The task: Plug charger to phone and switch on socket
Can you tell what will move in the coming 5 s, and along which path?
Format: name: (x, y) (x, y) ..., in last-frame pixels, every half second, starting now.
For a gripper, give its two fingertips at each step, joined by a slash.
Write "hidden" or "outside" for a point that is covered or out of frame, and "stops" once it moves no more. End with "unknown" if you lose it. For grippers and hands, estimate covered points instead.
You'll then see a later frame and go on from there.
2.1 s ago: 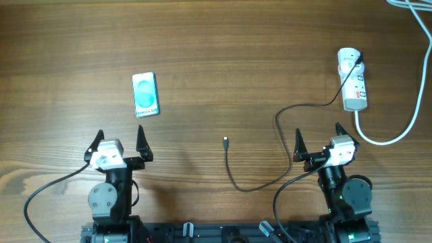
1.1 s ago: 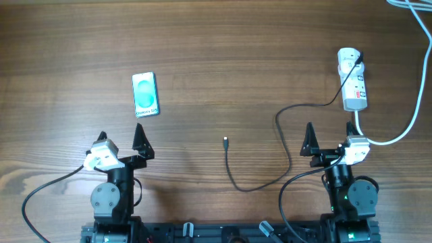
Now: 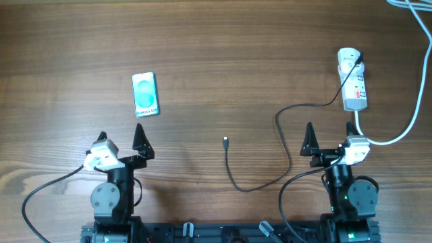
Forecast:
blue-screen smartphone: (145, 95) (145, 95) (145, 95) (147, 95) (149, 97) (152, 99) (158, 105) stops
robot's left gripper: (105, 132)/(139, 125) (110, 127)/(143, 123) (92, 34)/(134, 23) (131, 61)/(153, 55) (134, 90)/(164, 84) (138, 98)/(163, 93) (149, 116)/(175, 106) (146, 102)/(171, 94) (146, 105)/(173, 95) (145, 106)/(172, 98) (149, 103)/(168, 97)

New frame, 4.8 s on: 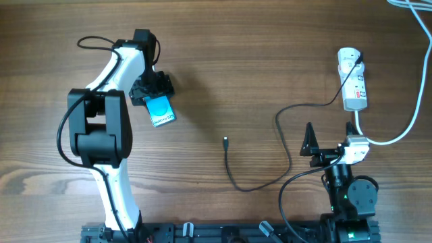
blue-screen smartphone: (158, 105) (159, 105) (167, 97) (202, 99) (216, 100) (219, 101) (213, 83) (202, 57) (191, 49) (190, 46) (194, 42)
robot's left gripper: (147, 104)/(170, 98) (149, 103)/(168, 97) (158, 94)/(176, 86) (195, 94)/(210, 84) (212, 100)/(227, 92) (212, 100)/(227, 92) (214, 76)/(223, 66) (205, 50)/(205, 49) (200, 43)/(200, 43) (201, 43)/(201, 45) (202, 44)/(203, 46)
robot's right gripper: (310, 124)/(346, 123) (300, 127)/(334, 121) (299, 100)/(336, 87) (235, 113)/(254, 109) (214, 108)/(231, 107) (222, 109)/(224, 109) (218, 91)/(219, 91) (209, 70)/(210, 70) (197, 65)/(197, 65) (197, 60)/(197, 60) (202, 56)/(202, 56)

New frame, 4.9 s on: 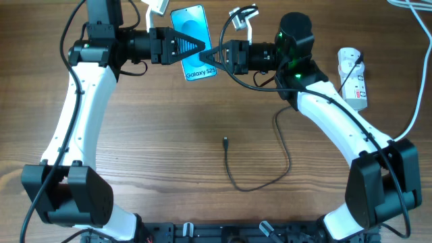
blue-screen smartphone: (194, 43) (195, 40) (189, 37) (200, 43) (205, 44) (191, 83) (185, 100) (183, 100) (181, 101) (190, 92) (189, 93)
robot's left gripper: (202, 44)/(203, 46) (196, 41)/(197, 43) (192, 34)/(193, 34) (203, 41)/(203, 41) (209, 43)/(209, 43) (179, 74)/(179, 73) (194, 108)/(194, 108) (193, 108)/(194, 108) (184, 102)/(185, 102) (192, 93)/(192, 93) (191, 94)/(191, 94)
robot's right gripper: (202, 56)/(202, 56) (206, 52)/(206, 52) (194, 54)/(194, 54) (204, 60)/(204, 60) (207, 63)/(207, 63) (222, 73)/(230, 83) (246, 102)/(272, 105) (248, 107)/(274, 108) (217, 143)/(239, 134) (215, 141)/(225, 139) (220, 148)/(231, 148)

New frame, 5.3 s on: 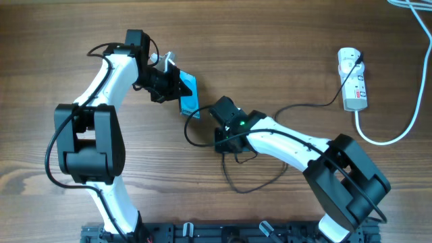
blue-screen smartphone: (188, 94) (185, 89) (180, 79) (170, 54) (170, 63) (178, 65) stops
black charging cable: (281, 138) (282, 139) (283, 139) (261, 121) (259, 115) stops
robot's left gripper: (191, 94)/(191, 94) (191, 94)/(191, 94) (183, 77)/(183, 77) (173, 51)/(173, 51) (175, 62)/(176, 62) stops
robot's right gripper: (222, 146)/(225, 146) (224, 153)/(229, 153) (228, 155)/(228, 155) (188, 126)/(189, 126) (185, 110)/(185, 110) stops

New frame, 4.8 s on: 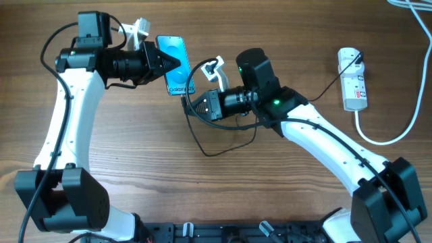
blue-screen smartphone: (175, 65) (175, 65) (175, 65) (175, 65) (179, 65) (180, 72) (146, 78) stops
robot's left gripper: (178, 64)/(178, 63) (178, 64)/(179, 63) (178, 64)/(179, 63) (178, 64)/(178, 63) (183, 64)/(184, 64) (187, 73)/(187, 72) (144, 76)/(144, 76) stops
robot's right gripper: (186, 111)/(186, 111) (186, 111)/(186, 111) (186, 110)/(187, 110) (188, 109)/(188, 109) (187, 109)/(187, 109) (196, 96)/(196, 96) (206, 119)/(225, 115) (293, 123)/(324, 128) (257, 106)/(257, 106) (260, 114)/(260, 114) (266, 120)/(267, 120)

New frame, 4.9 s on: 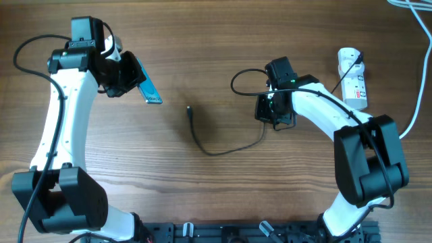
blue-screen smartphone: (146, 80) (146, 80) (146, 80) (146, 80) (146, 80) (146, 80) (146, 80) (146, 80) (146, 80) (154, 77) (172, 70)
black charging cable: (264, 113) (282, 118) (301, 124) (301, 124) (301, 124) (304, 125) (305, 125) (306, 125) (306, 125) (300, 124) (286, 121)
robot's left gripper: (143, 79)/(144, 79) (143, 79)/(144, 79) (143, 79)/(144, 79) (143, 79)/(144, 79) (143, 79)/(144, 79) (143, 79)/(144, 79) (143, 79)/(144, 79) (143, 79)/(144, 79) (143, 79)/(144, 79) (143, 79)/(144, 79) (161, 58)/(161, 58)
robot's right gripper: (261, 118)/(262, 118) (305, 127)/(307, 127) (250, 131)/(262, 131) (234, 133)/(248, 129) (237, 136)/(247, 133) (256, 138)/(268, 136) (256, 136)/(264, 136) (257, 135)/(262, 135) (243, 133)/(271, 134) (258, 134)/(262, 134) (235, 122)/(235, 122)

